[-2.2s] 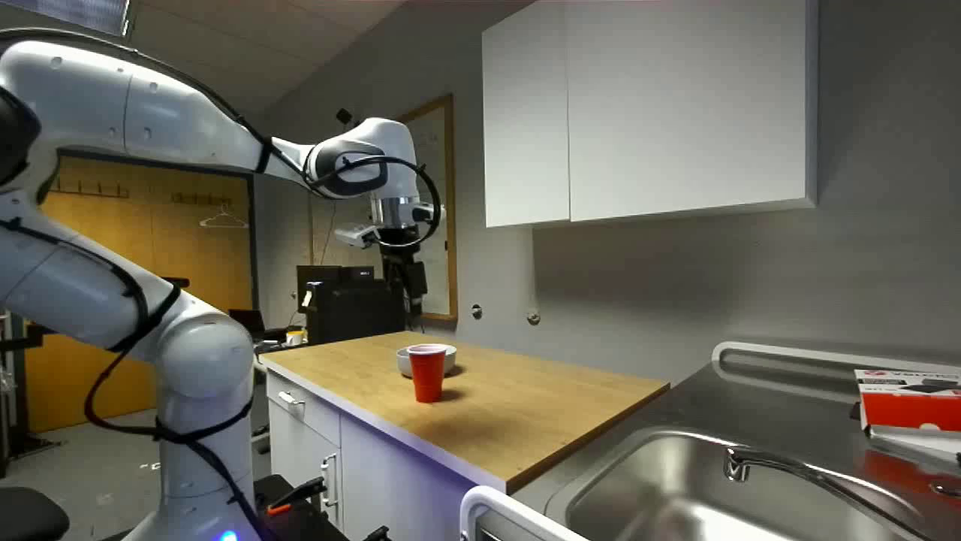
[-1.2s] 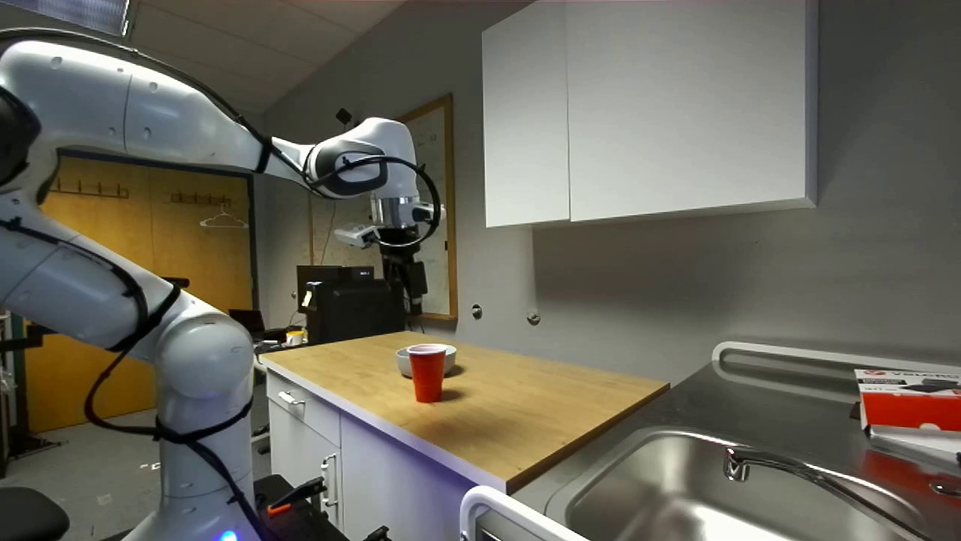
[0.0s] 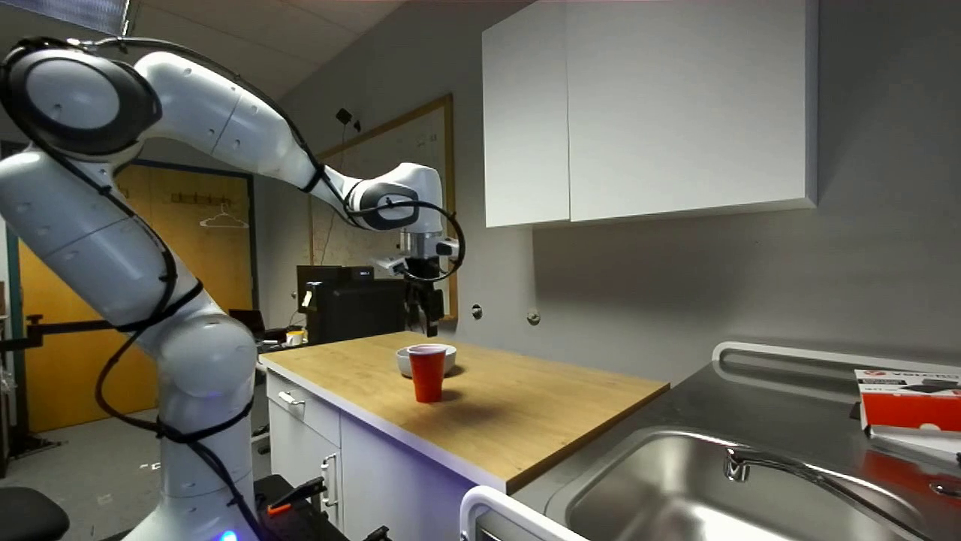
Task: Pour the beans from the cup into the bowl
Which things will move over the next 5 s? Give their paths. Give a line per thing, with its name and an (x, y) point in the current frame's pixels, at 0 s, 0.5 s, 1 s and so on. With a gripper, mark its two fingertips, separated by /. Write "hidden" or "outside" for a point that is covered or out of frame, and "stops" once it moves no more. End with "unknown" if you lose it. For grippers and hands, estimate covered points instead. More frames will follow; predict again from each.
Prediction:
gripper: (433, 335)/(415, 324) (437, 344)/(421, 335) (449, 361)/(433, 352) (456, 374)/(446, 369) (457, 365)/(456, 365) (444, 331)/(442, 331) (435, 317)/(433, 317) (455, 318)/(446, 317) (462, 334)/(450, 329) (455, 354)/(445, 348) (454, 366)/(445, 361)

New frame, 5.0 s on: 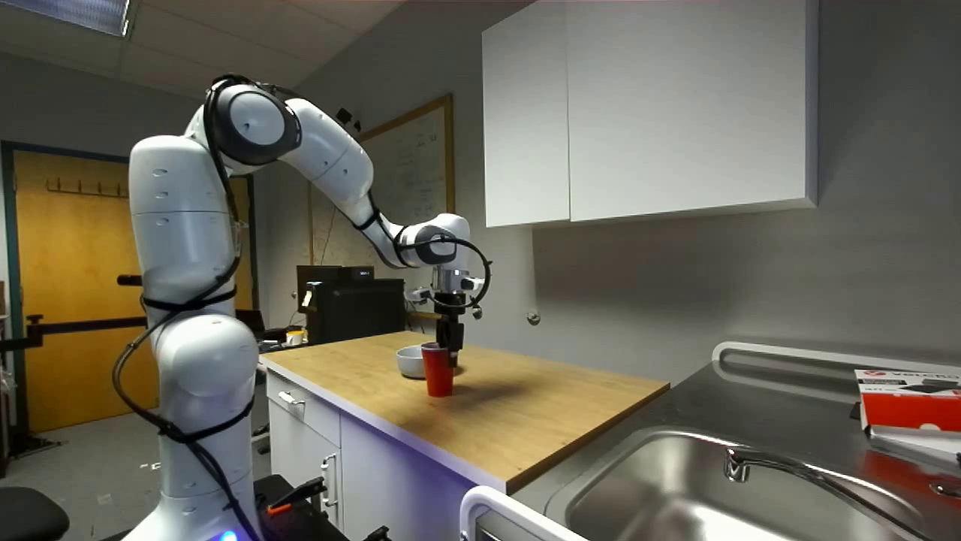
red plastic cup: (440, 368) (443, 368) (447, 366) (443, 355) (437, 330) (447, 319) (448, 317) (445, 297) (441, 285) (447, 295) (458, 314)
gripper: (454, 366)/(445, 361) (455, 364)/(452, 363) (455, 359)/(454, 358) (453, 351)/(453, 351) (441, 321)/(441, 321) (451, 308)/(451, 308) (452, 310)/(451, 310) (444, 287)/(444, 288) (439, 272)/(438, 272) (439, 293)/(438, 294) (451, 305)/(450, 306)

